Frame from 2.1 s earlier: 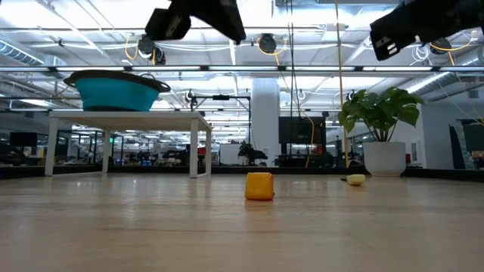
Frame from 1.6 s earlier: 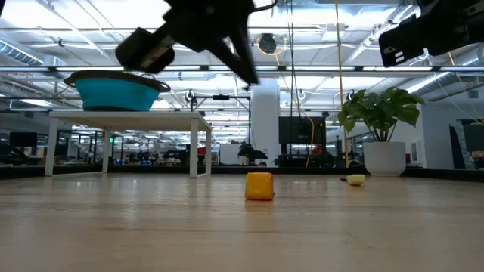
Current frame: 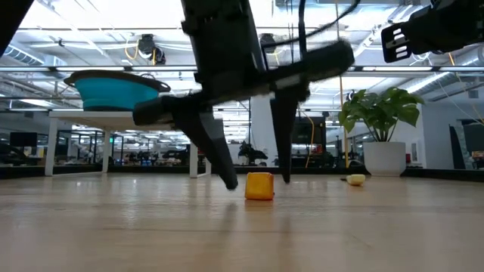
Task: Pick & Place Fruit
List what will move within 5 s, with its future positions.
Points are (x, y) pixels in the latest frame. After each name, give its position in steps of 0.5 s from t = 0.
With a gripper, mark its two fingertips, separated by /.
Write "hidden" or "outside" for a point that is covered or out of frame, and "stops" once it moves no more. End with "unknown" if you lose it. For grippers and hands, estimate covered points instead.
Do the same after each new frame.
orange fruit cube: (259, 186) (260, 182) (265, 117) hidden hidden hidden (152, 13) (124, 58) hidden hidden hidden
robot's left gripper: (233, 191)/(279, 182) (243, 194)/(268, 190) (256, 137)/(272, 131) outside outside outside (154, 17)/(160, 18) (124, 61)/(131, 62) (102, 80)/(110, 80) (111, 89)/(118, 89) (106, 89)/(121, 90)
robot's right gripper: (404, 30)/(404, 30) (404, 30)/(404, 30) (404, 30)/(404, 30) (406, 26)/(406, 26) (406, 26)/(406, 26) (405, 27)/(405, 27) (388, 36)/(388, 36) (382, 39)/(382, 39) stops

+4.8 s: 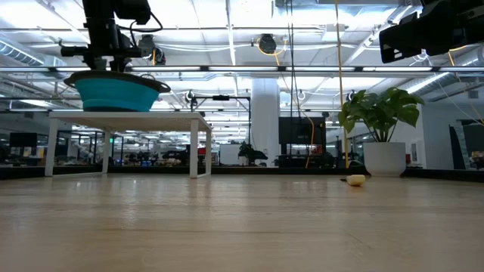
robot's left gripper: (110, 90)/(118, 90) (108, 78)/(128, 77) (147, 48)/(161, 40) (175, 13)/(177, 10) outside (199, 25)/(199, 24) (161, 11)/(161, 10) (134, 11)/(134, 10) (118, 14)/(118, 14) (101, 15)/(101, 14) (98, 19)/(97, 19)
robot's right gripper: (382, 39)/(382, 39) (382, 39)/(382, 39) (383, 39)/(383, 39) (383, 40)/(383, 40) (384, 40)/(382, 41) (379, 56)/(377, 57) (348, 68)/(347, 69) (332, 62)/(332, 63) (323, 76)/(324, 76) (343, 112)/(343, 112) (339, 121)/(353, 123)

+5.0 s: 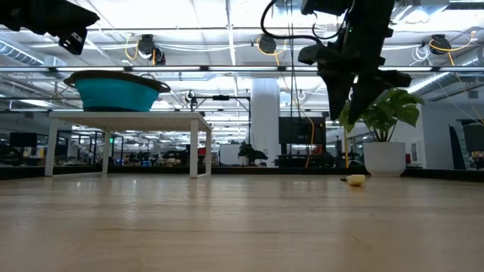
knife with pale yellow handle: (353, 180) (353, 180) (353, 180) (356, 180) (361, 180) (363, 180) (363, 180) (346, 180) (329, 181) stops
robot's left gripper: (98, 19)/(97, 19) (97, 22)/(97, 22) (97, 22)/(97, 22) (97, 20)/(97, 20) (98, 20)/(96, 19) (98, 21)/(96, 19) (98, 21)/(96, 19) (99, 20)/(98, 18) (105, 29)/(104, 27) (119, 35)/(118, 32) (125, 16)/(125, 13)
robot's right gripper: (339, 121)/(353, 123) (342, 159)/(363, 164) (342, 173)/(360, 177) (347, 181)/(360, 184) (366, 185)/(373, 186) (359, 184)/(370, 186) (373, 198)/(384, 200) (360, 189)/(364, 190) (336, 158)/(336, 158) (331, 155)/(331, 155) (297, 140)/(297, 140)

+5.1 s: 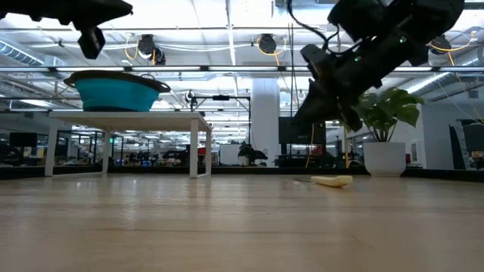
robot's left gripper: (132, 11)/(132, 10) (177, 2)/(177, 2) outside (319, 33)/(319, 33) (325, 106)/(325, 106) (333, 133)/(334, 132) (319, 142)/(341, 132) (317, 159)/(340, 148) (306, 172)/(329, 164) (300, 190)/(321, 184) (305, 190)/(312, 189)
robot's right gripper: (293, 128)/(293, 128) (309, 73)/(309, 73) (359, 36)/(359, 36) (380, 16)/(380, 16) (388, 17)/(388, 17) stops

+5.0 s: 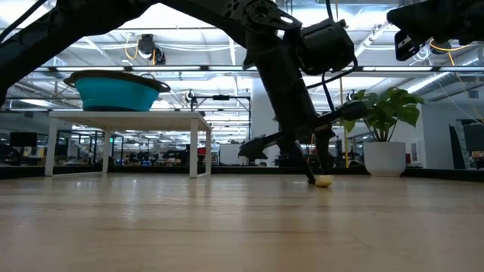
knife with pale yellow handle: (321, 181) (302, 181) (286, 180) (276, 176) (280, 154) (263, 103) (232, 75) (215, 79) (199, 80) (185, 88) (180, 100)
robot's left gripper: (305, 190)/(312, 189) (279, 189)/(285, 188) (272, 190)/(290, 188) (263, 190)/(269, 190) (272, 178)/(278, 177) (268, 109)/(273, 108) (224, 76)/(229, 76) (211, 84)/(215, 84) (204, 87)/(209, 87) (176, 88)/(180, 89) (178, 102)/(182, 103)

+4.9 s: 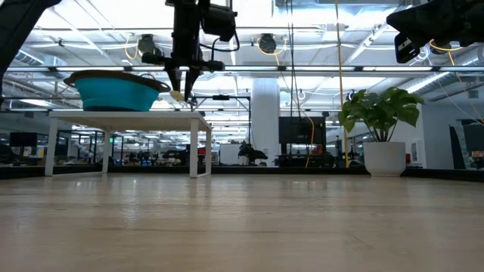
knife with pale yellow handle: (180, 97) (181, 109) stops
robot's left gripper: (178, 100)/(183, 101) (179, 114)/(184, 115) (178, 117)/(183, 117) (177, 116)/(185, 118) (187, 104)/(202, 105) (207, 37)/(214, 35) outside (258, 10)/(258, 10) (199, 9)/(199, 9) (152, 18)/(152, 18) (136, 52)/(136, 51)
robot's right gripper: (387, 22)/(387, 22) (387, 22)/(387, 22) (387, 22)/(387, 22) (387, 22)/(387, 22) (387, 22)/(387, 22) (388, 22)/(388, 22) (388, 22)/(388, 22) (388, 23)/(388, 23) (388, 23)/(388, 23) (387, 24)/(387, 24) (387, 37)/(387, 37)

